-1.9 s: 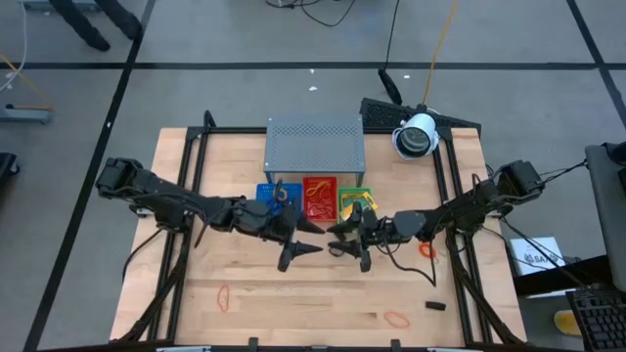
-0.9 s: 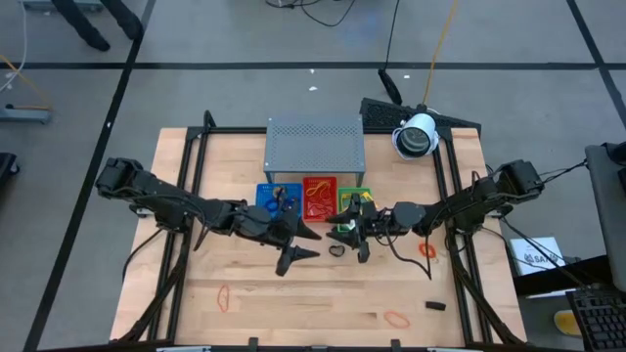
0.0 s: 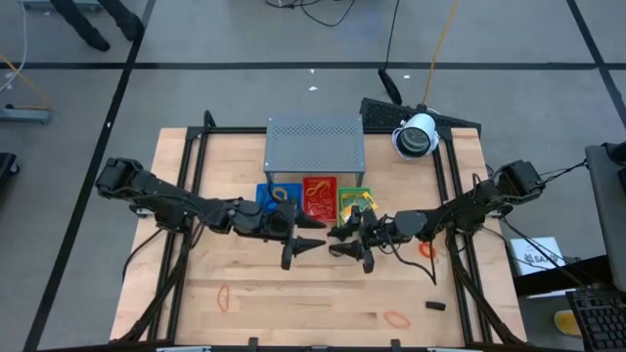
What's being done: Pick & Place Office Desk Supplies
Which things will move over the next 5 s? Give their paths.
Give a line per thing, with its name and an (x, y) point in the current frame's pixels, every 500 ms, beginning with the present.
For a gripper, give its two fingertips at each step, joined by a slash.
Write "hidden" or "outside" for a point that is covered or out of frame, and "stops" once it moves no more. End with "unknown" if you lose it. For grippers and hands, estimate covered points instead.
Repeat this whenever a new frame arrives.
robot's left gripper: (327, 226)/(326, 242) (325, 230)/(325, 246) (326, 230)/(325, 246) (326, 232)/(325, 248) (326, 231)/(324, 248) (324, 232)/(323, 249) (324, 232)/(323, 249) (325, 231)/(324, 248) (324, 232)/(323, 249) (318, 247)/(314, 264) (322, 247)/(318, 265)
robot's right gripper: (329, 248)/(327, 237) (327, 240)/(327, 229) (327, 241)/(326, 229) (327, 241)/(326, 229) (326, 235)/(326, 223) (325, 232)/(325, 220) (325, 235)/(325, 224) (335, 245)/(336, 234) (357, 244)/(358, 231) (360, 246)/(360, 234) (356, 236)/(357, 224)

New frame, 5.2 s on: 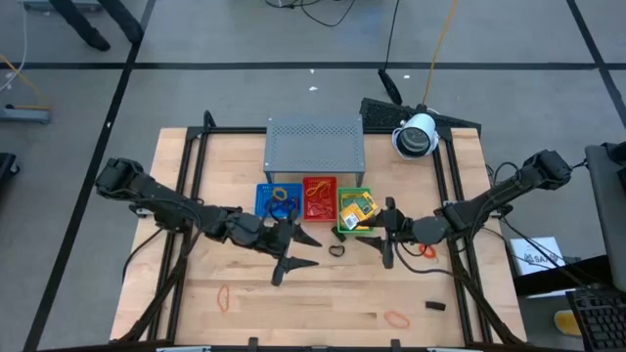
black hair tie: (336, 250) (336, 250) (336, 250) (336, 250) (336, 250) (336, 250) (336, 250) (337, 251) (338, 253) (342, 262) (322, 228)
robot's left gripper: (322, 246)/(319, 264) (321, 250)/(317, 268) (320, 257)/(319, 274) (330, 252)/(330, 267) (331, 247)/(331, 262) (331, 245)/(331, 259) (330, 245)/(331, 260) (332, 247)/(333, 261) (332, 253)/(333, 261) (336, 266)/(336, 266) (323, 229)/(323, 230)
robot's right gripper: (356, 237)/(357, 225) (357, 246)/(357, 234) stops

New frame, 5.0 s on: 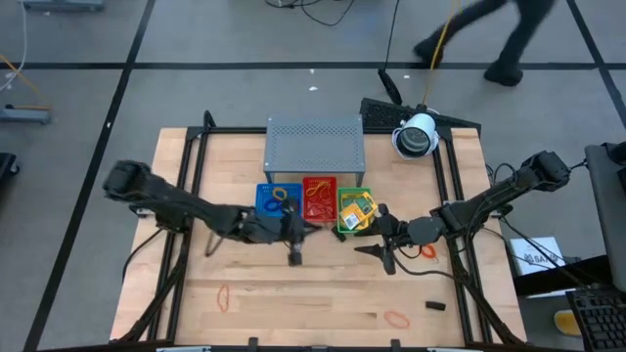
black hair tie: (322, 228) (320, 215) (319, 205) (317, 208) stops
robot's left gripper: (323, 229)/(323, 230) (305, 217)/(306, 218) (318, 207)/(318, 209) (316, 202)/(321, 218) (325, 229)/(328, 246) (326, 241)/(332, 257) (325, 229)/(333, 241) (327, 229)/(335, 242) (329, 241)/(334, 255) (330, 235)/(336, 248) (333, 240)/(339, 251)

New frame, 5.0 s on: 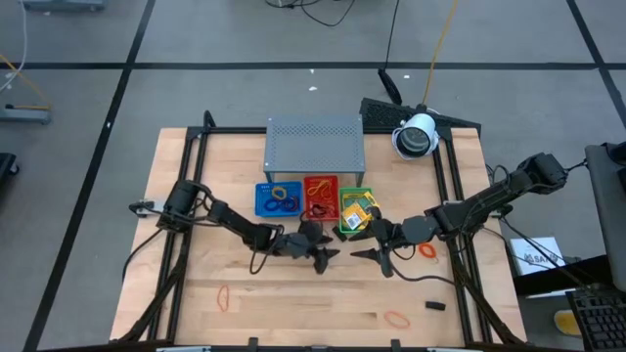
small black rectangular clip: (339, 234) (339, 234) (339, 234) (339, 234) (339, 234) (339, 234) (341, 236) (343, 247) (343, 271) (332, 230) (325, 200)
robot's left gripper: (333, 240)/(339, 251) (333, 236)/(340, 246) (332, 238)/(339, 249) (334, 239)/(340, 252) (341, 240)/(347, 254) (339, 232)/(347, 245) (341, 235)/(347, 246) (346, 256)/(346, 256) (346, 286)/(346, 286) (323, 233)/(323, 233) (322, 194)/(323, 195)

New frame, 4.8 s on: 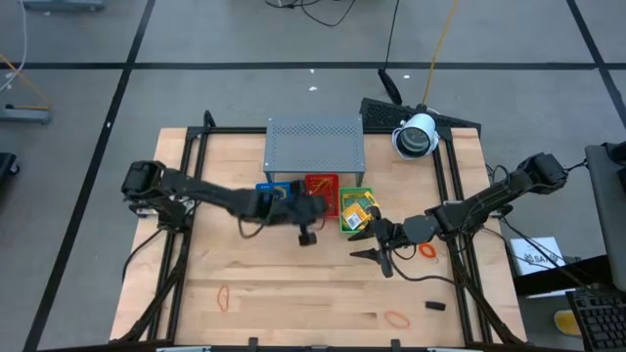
thick orange hair tie: (426, 250) (426, 250) (426, 250) (426, 250) hidden hidden (426, 250) (418, 251) (380, 253) (352, 249) (340, 248)
robot's left gripper: (324, 211)/(324, 212) (319, 190)/(321, 195) (320, 203)/(325, 218) (319, 242)/(320, 258) (322, 246)/(321, 261) (322, 246)/(322, 261) (321, 246)/(321, 261) (322, 246)/(322, 261) (324, 233)/(323, 248) (336, 241)/(334, 258) (338, 246)/(334, 262)
robot's right gripper: (350, 254)/(349, 241) (350, 254)/(349, 241) (355, 264)/(353, 252) (387, 297)/(387, 285) (411, 266)/(418, 258) (420, 257)/(427, 249) (425, 258)/(432, 251) (425, 257)/(426, 256) (389, 260)/(389, 260) (357, 255)/(357, 255) (344, 254)/(344, 254)

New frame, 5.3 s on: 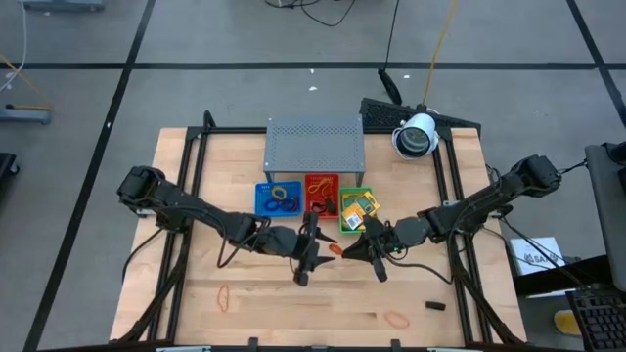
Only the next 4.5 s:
thick orange hair tie: (335, 249) (329, 237) (312, 223) (295, 210) (278, 197) stops
robot's left gripper: (337, 243)/(335, 259) (330, 231)/(331, 232) (297, 204)/(297, 205) (274, 184)/(278, 191) (270, 217)/(275, 232) (241, 265)/(243, 280) (223, 288)/(226, 302) (216, 282)/(219, 293) stops

